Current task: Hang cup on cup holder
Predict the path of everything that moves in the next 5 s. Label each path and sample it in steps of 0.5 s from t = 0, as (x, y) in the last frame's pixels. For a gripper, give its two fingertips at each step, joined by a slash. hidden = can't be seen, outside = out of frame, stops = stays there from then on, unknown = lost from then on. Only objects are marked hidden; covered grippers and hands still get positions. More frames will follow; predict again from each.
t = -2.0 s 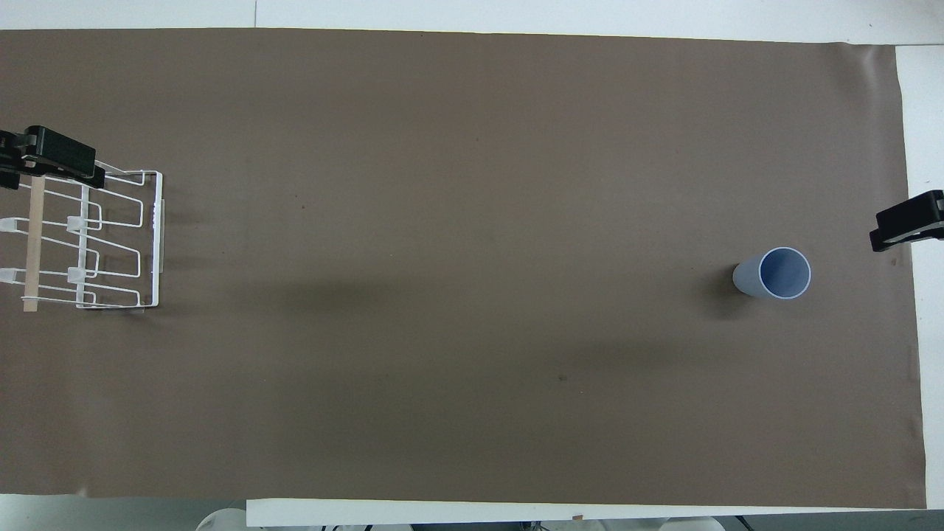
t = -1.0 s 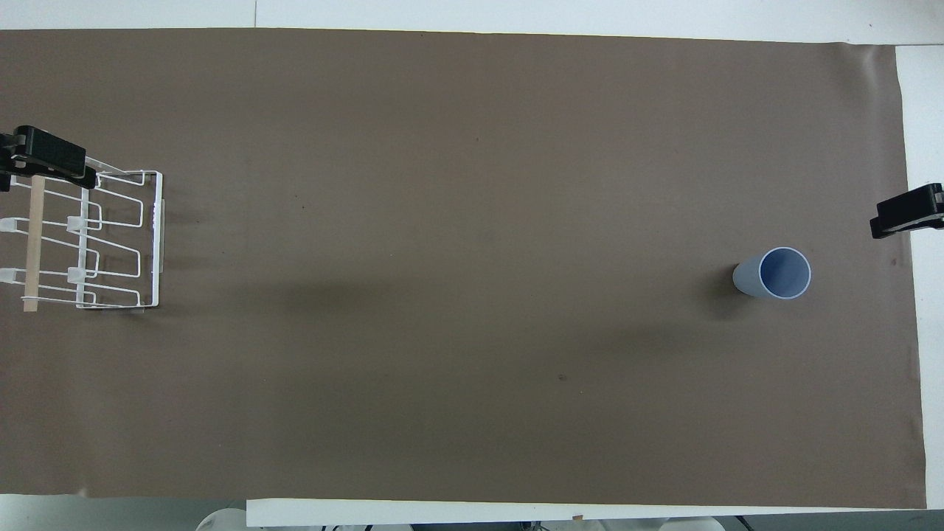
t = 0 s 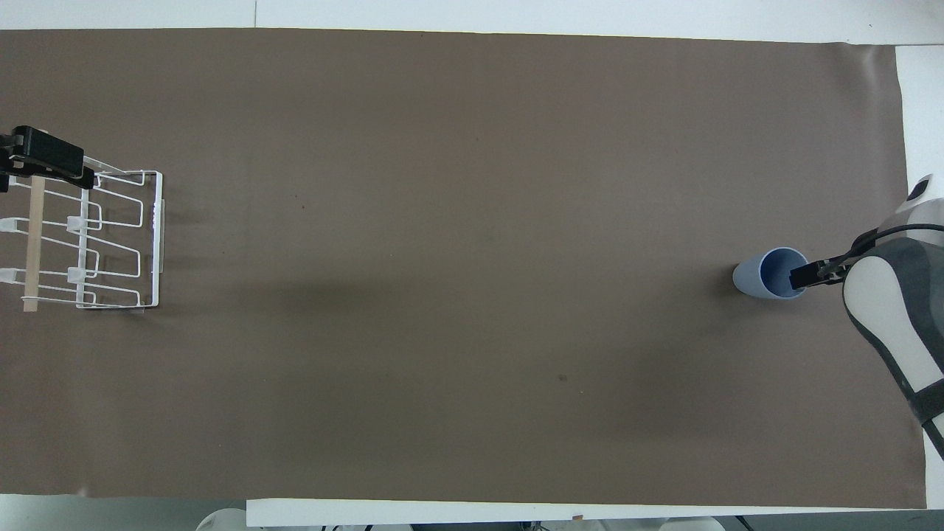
blue plastic cup: (773, 274) (773, 274) (773, 275) (778, 276) (761, 275) (620, 256) (479, 245) (416, 258) (411, 265) stops
robot's left gripper: (84, 178)/(4, 182) (84, 178)/(4, 182) (84, 178)/(4, 182) (86, 185)/(6, 188) (99, 220)/(20, 226) (132, 208)/(65, 248) (257, 182)/(224, 248) (359, 171)/(346, 248) (400, 192)/(389, 265) (421, 229)/(408, 299) (422, 243)/(410, 301)
robot's right gripper: (850, 273)/(795, 283) (834, 278)/(787, 286) (819, 276)/(783, 282) (796, 281)/(793, 282) (785, 273)/(782, 274) (637, 263)/(635, 263) (486, 254)/(484, 253) (432, 274)/(430, 272) (432, 280)/(430, 279) (430, 281)/(428, 279) (427, 285)/(425, 284)

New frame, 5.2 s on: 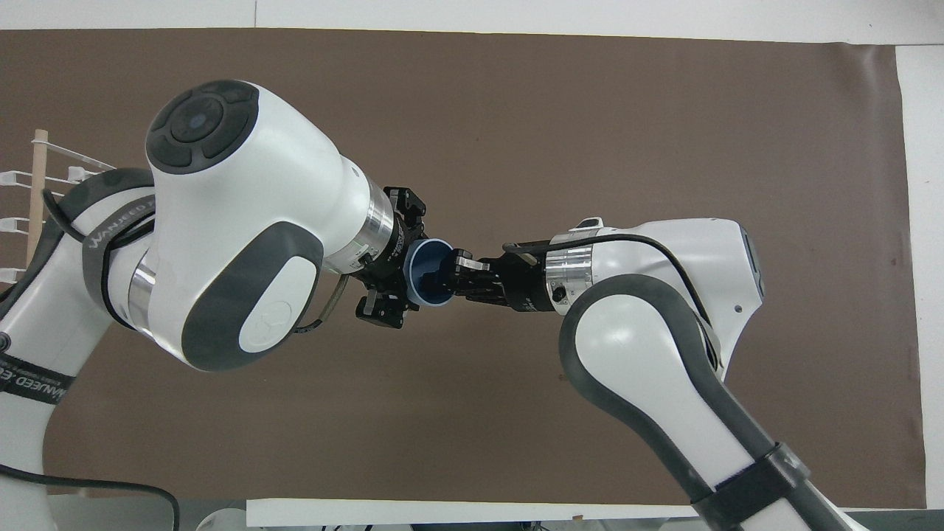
blue plastic cup: (413, 270) (394, 276) hidden (131, 177) (71, 159) (53, 159) (44, 161) (44, 164) (66, 172) (89, 182) (92, 185)
robot's left gripper: (422, 243)/(410, 301) (395, 247)/(380, 302) (242, 219)/(223, 270) (139, 161)/(127, 210) (64, 136)/(55, 189) (45, 139)/(38, 192) (46, 143)/(39, 195) (44, 147)/(36, 198) (53, 143)/(43, 202) (71, 136)/(60, 196) (138, 148)/(126, 205)
robot's right gripper: (427, 286)/(425, 284) (438, 277)/(422, 268) (536, 245)/(492, 228) (697, 228)/(642, 223) (869, 216)/(794, 211) outside/(859, 218) outside/(881, 235) outside/(883, 235) outside/(890, 236) stops

